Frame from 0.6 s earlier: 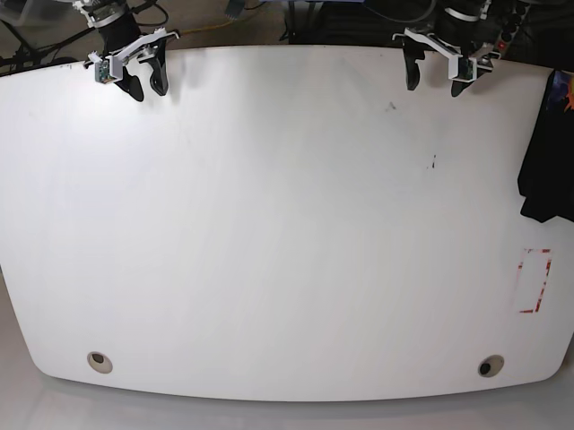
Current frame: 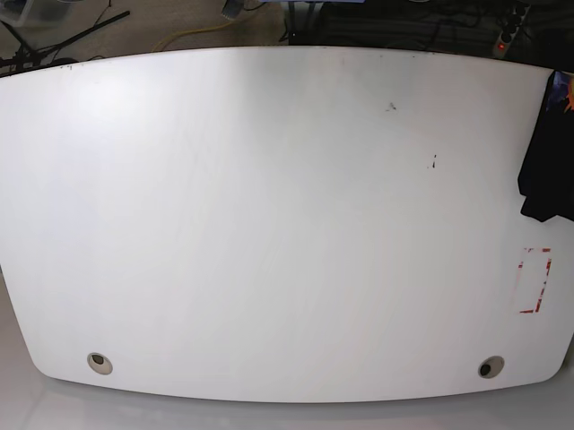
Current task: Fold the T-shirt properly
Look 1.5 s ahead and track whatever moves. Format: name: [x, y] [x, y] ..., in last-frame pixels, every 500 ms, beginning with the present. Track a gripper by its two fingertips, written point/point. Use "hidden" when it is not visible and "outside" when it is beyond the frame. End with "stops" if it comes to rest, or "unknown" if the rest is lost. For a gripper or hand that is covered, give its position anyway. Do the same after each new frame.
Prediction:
robot's left gripper: outside outside outside/[392, 1] [419, 13]/[396, 14]
robot's right gripper: outside outside [209, 9]/[194, 8] [208, 21]/[193, 20]

